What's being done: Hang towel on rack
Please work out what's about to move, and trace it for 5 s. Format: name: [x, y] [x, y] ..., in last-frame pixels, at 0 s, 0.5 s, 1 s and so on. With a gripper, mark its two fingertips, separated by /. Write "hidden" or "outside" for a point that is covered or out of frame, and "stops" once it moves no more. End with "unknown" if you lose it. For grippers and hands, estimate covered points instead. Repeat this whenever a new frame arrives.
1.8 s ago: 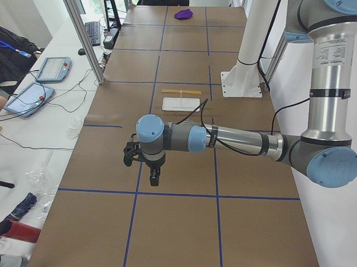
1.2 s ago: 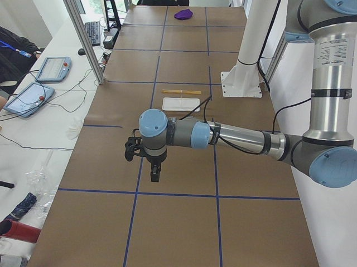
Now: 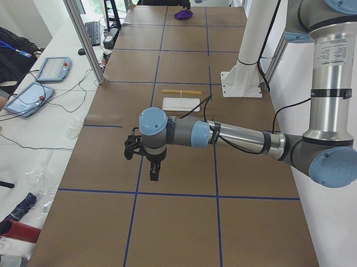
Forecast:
purple towel: [184, 14] [184, 14] [184, 14] [179, 11] [171, 5] [164, 5] [161, 18] [158, 31] [158, 42] [166, 48] [174, 53]
robot's left gripper: [156, 177]/[159, 158] [155, 177]/[158, 157] [154, 176]/[157, 156] [154, 176]/[157, 156] [151, 174]/[155, 155] [139, 166]/[147, 147] [129, 160]/[141, 144] [125, 146]/[137, 131] [127, 120]/[136, 104] [138, 87]/[139, 70] [157, 68]/[156, 53]
robot's right gripper: [188, 14]/[184, 10] [189, 15]/[185, 11] [190, 16]/[187, 13] [188, 16]/[187, 15] [179, 9]/[179, 8] outside [151, 13]/[151, 13] [152, 31]/[151, 30] [166, 45]/[165, 44] [176, 54]/[175, 53] [178, 55]/[177, 55]

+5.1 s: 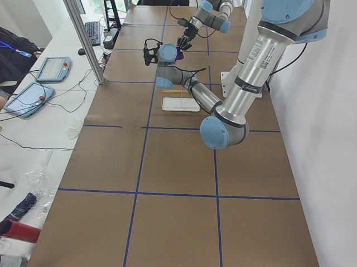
purple towel: [175, 55] [175, 55] [175, 55] hidden hidden hidden hidden hidden [172, 56] [178, 66] [180, 77]
robot's left gripper: [160, 66]/[158, 51] [166, 59]/[164, 44] [168, 56]/[166, 44] [167, 52]/[167, 49] [167, 50]/[167, 50] [168, 50]/[167, 49] [168, 47]/[168, 47] [167, 39]/[166, 39] [172, 45]/[172, 45] [178, 55]/[178, 54] [180, 69]/[180, 68]
robot's right gripper: [178, 55]/[177, 55] [178, 55]/[177, 55] [178, 55]/[177, 55] [178, 55]/[177, 54] [178, 54]/[177, 53] [182, 51]/[176, 48] [186, 47]/[179, 42] [184, 43]/[177, 38] [173, 29]/[168, 24] [170, 24]/[165, 17] [167, 18]/[164, 13]

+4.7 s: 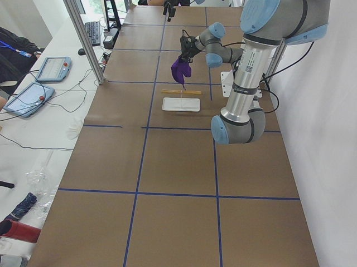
purple towel: [181, 70] [179, 81] [178, 92] [178, 92] stops
robot's left gripper: [179, 59]/[179, 59] [180, 76]/[180, 75] [176, 96]/[176, 96] [175, 97]/[175, 97] [175, 95]/[174, 95] [175, 95]/[174, 93] [177, 94]/[174, 84] [171, 92]/[169, 81] [165, 92]/[166, 81] [154, 107]/[159, 96] [139, 157]/[147, 141]
robot's right gripper: [169, 22]/[165, 16] [167, 17]/[164, 11] [165, 12]/[162, 6] [165, 11]/[162, 5] [165, 11]/[162, 5] [165, 11]/[162, 5] [167, 11]/[163, 5] [169, 7]/[166, 2] [176, 2]/outside [180, 2]/outside [179, 3]/outside

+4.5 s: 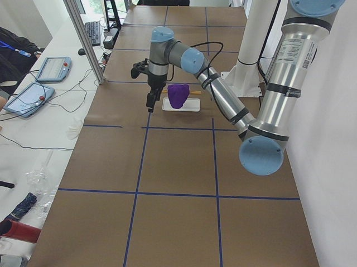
robot's left gripper: [152, 110]/[158, 100] [140, 160]/[148, 144] [149, 184]/[155, 166] [154, 195]/[159, 176] [154, 191]/[159, 172] [150, 189]/[156, 170] [149, 193]/[155, 174] stops

